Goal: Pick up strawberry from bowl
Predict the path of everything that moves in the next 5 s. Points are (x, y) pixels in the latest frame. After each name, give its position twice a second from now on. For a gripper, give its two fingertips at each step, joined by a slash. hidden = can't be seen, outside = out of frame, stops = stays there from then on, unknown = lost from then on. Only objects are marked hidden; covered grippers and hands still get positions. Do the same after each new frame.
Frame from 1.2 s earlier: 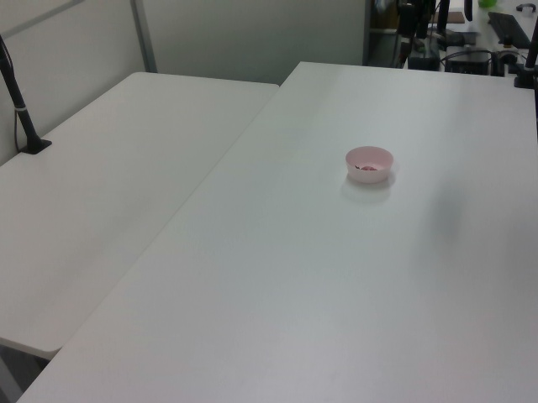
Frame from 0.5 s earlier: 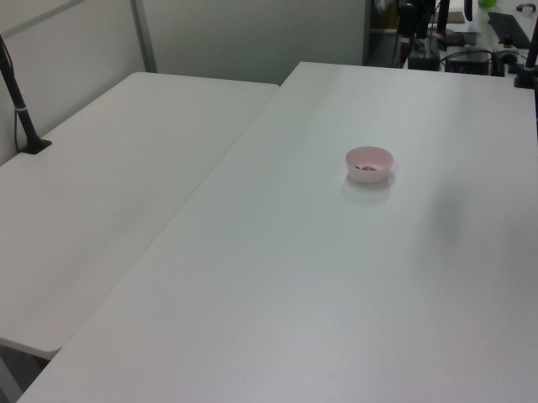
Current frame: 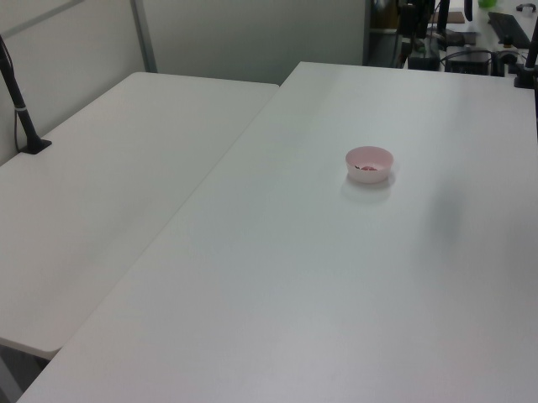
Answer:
red strawberry: (367, 171) (367, 171) (367, 171) (367, 171) (367, 171) (367, 171) (370, 156) (386, 124) (407, 105) (409, 118) (407, 121)
gripper: (420, 39)/(408, 54) (413, 59)/(412, 75) (386, 111)/(387, 129) (373, 143)/(379, 159) (369, 159)/(376, 174) (368, 170)/(373, 181) (367, 166)/(370, 174) (386, 115)/(387, 123) (411, 104)/(411, 111) (411, 119)/(410, 127) (411, 91)/(403, 108)

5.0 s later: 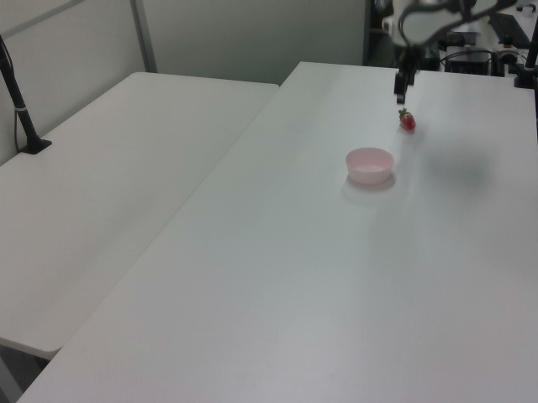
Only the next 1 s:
gripper: (410, 87)/(402, 105) (416, 47)/(401, 61) (403, 57)/(389, 70)

